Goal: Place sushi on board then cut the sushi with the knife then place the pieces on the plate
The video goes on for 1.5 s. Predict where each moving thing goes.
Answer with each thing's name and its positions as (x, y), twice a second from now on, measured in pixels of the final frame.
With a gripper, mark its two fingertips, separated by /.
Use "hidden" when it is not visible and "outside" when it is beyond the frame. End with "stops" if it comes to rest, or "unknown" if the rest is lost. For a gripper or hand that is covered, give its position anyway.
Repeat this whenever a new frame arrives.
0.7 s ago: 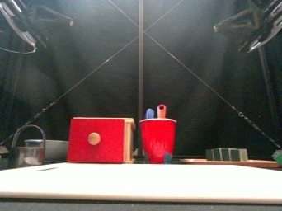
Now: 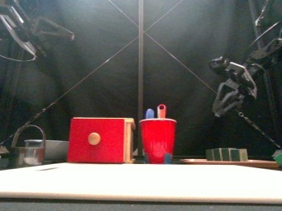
green toy sushi roll: (227, 155) (227, 155) (227, 155) (228, 135)
robot's right gripper: (214, 108)/(223, 119) (217, 133)/(231, 138) (217, 148)/(227, 150) (214, 116)/(230, 121)

